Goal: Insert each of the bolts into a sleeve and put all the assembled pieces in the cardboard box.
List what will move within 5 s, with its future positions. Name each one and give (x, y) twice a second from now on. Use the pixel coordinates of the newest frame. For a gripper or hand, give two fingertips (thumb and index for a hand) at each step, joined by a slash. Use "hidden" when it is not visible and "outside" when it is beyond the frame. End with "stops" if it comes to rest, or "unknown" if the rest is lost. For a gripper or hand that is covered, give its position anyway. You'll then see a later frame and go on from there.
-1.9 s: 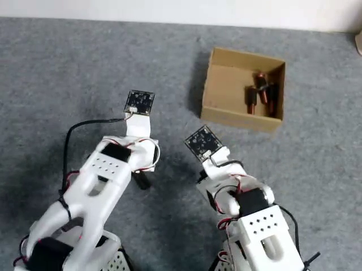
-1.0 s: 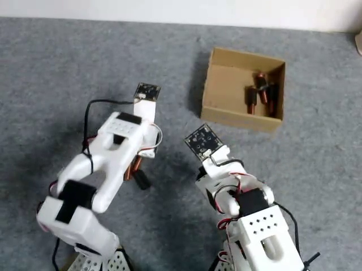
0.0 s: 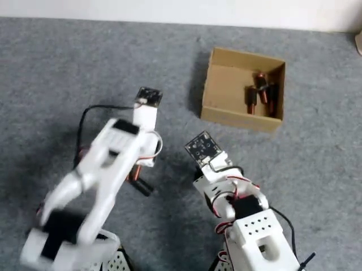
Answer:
copper bolt: (140, 161) (138, 136) (141, 123) (150, 122) (164, 129) (166, 133) (169, 137) (173, 142) (177, 147) (182, 151) (181, 150)
black sleeve: hidden (179, 163) (179, 160) (179, 155) (180, 154) stops
left gripper: (139, 146)/(147, 148) (134, 129)/(143, 129) (134, 120)/(145, 118) (142, 117)/(153, 115) (155, 123)/(166, 121) (158, 127)/(168, 125) (161, 131)/(172, 130) (165, 136)/(176, 135) (169, 139)/(187, 143) (173, 142)/(204, 152) (170, 141)/(201, 150)
right gripper: (196, 171)/(204, 164) (179, 161)/(188, 156) (171, 154)/(180, 149) (169, 148)/(179, 144) (170, 148)/(181, 143) (171, 149)/(182, 144) (172, 148)/(182, 143) stops

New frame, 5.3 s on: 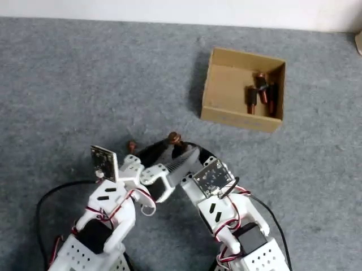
copper bolt: (181, 150) (186, 155) (196, 150) (215, 140) (233, 106) (238, 90) (237, 93) (236, 97) hidden hidden (236, 97)
black sleeve: (182, 152) (184, 154) (195, 149) (214, 139) hidden hidden hidden (235, 91) hidden hidden (235, 91)
left gripper: (169, 139)/(199, 148) (158, 132)/(187, 137) (134, 122)/(145, 123) (120, 117)/(123, 116) (117, 122)/(121, 120) (115, 126)/(119, 125) (111, 126)/(116, 126) (107, 126)/(113, 128) (92, 123)/(98, 121) (84, 120)/(89, 118) (66, 120)/(70, 117)
right gripper: (174, 147)/(184, 142) (176, 148)/(188, 142) (186, 143)/(198, 137) (205, 136)/(216, 130) (224, 101)/(236, 97) (231, 76)/(244, 73) (231, 69)/(247, 66) (231, 62)/(250, 59) (188, 90)/(207, 82) (156, 150)/(172, 139) (135, 187)/(148, 174)

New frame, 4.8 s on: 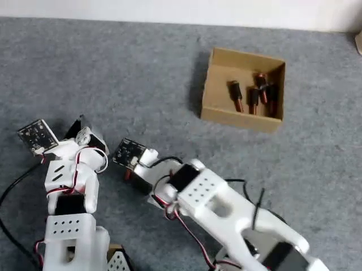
left gripper: (79, 118)/(83, 116) (46, 123)/(50, 120) (37, 126)/(41, 124) (43, 122)/(47, 119) (48, 119)/(51, 115) (64, 118)/(71, 117) (91, 118)/(102, 121) (111, 133)/(125, 137) (125, 149)/(142, 153) (125, 153)/(140, 155) (132, 149)/(141, 150)
right gripper: (137, 186)/(150, 173) (131, 188)/(144, 174) (129, 188)/(143, 174) (132, 189)/(144, 176) (135, 188)/(143, 179) (156, 172)/(164, 165) (192, 146)/(201, 140) (217, 155)/(226, 150) (234, 169)/(244, 165) (233, 171)/(243, 167) (230, 174)/(241, 170)

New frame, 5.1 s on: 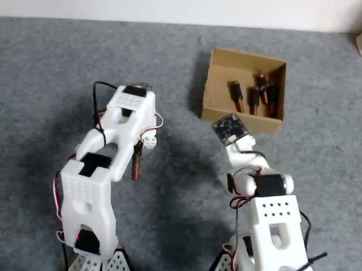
copper bolt: (137, 160) (135, 142) (147, 129) (168, 135) (181, 141) (180, 145) (179, 148) (180, 149) (182, 150) (186, 155) (187, 159)
black sleeve: hidden (203, 166) (199, 160) (193, 158) (190, 159) (190, 161) (190, 163) (189, 165) (189, 165) (188, 160) (188, 160)
left gripper: (134, 148)/(142, 148) (131, 132)/(140, 133) (139, 122)/(151, 120) (158, 128)/(171, 126) (171, 134)/(184, 134) (170, 138)/(183, 137) (170, 141)/(182, 140) (173, 142)/(184, 141) (175, 143)/(186, 142) (178, 145)/(192, 144) (178, 142)/(200, 144)
right gripper: (230, 174)/(240, 171) (206, 169)/(218, 163) (189, 156)/(202, 148) (184, 152)/(196, 145) (181, 153)/(193, 146) (181, 154)/(193, 148) (181, 157)/(192, 151) (180, 160)/(191, 154) (180, 160)/(190, 155) (180, 154)/(192, 148) (180, 154)/(192, 147)

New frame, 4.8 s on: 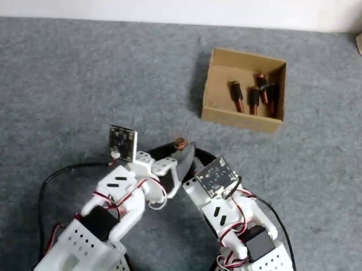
copper bolt: (236, 97) (236, 97) (236, 97) (236, 97) (238, 97) (242, 97) (244, 97) hidden (245, 97) stops
black sleeve: (235, 91) (235, 91) (235, 91) (235, 91) (235, 91) hidden hidden hidden (245, 91) stops
copper bolt: (186, 156) (189, 163) (197, 160) (214, 146) (232, 128) hidden hidden (227, 98) stops
black sleeve: (188, 159) (188, 160) (195, 157) (212, 143) (230, 125) hidden hidden (227, 96) stops
left gripper: (178, 143)/(194, 143) (178, 141)/(208, 147) (151, 128)/(165, 128) (126, 119)/(130, 118) (112, 118)/(117, 118) (113, 118)/(117, 118) (113, 118)/(117, 118) (113, 118)/(117, 118) (120, 117)/(126, 120) (120, 138)/(125, 138) (117, 172)/(121, 173)
right gripper: (180, 154)/(192, 147) (180, 154)/(192, 147) (186, 151)/(198, 143) (201, 138)/(214, 131) (220, 115)/(232, 110) (221, 100)/(233, 95) (220, 98)/(237, 92) (222, 82)/(243, 75) (233, 53)/(257, 47) (265, 50)/(301, 41) (247, 163)/(277, 152)
hand on the right: outside outside outside outside outside (257, 270)/(267, 259) (251, 269)/(279, 258) outside outside outside outside

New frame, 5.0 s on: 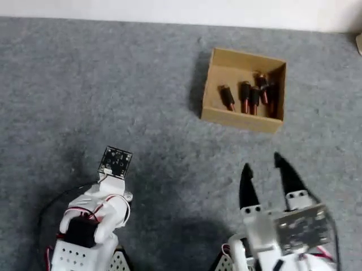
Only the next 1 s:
right gripper: (247, 163)/(277, 152) (238, 178)/(251, 173) (239, 189)/(245, 187)

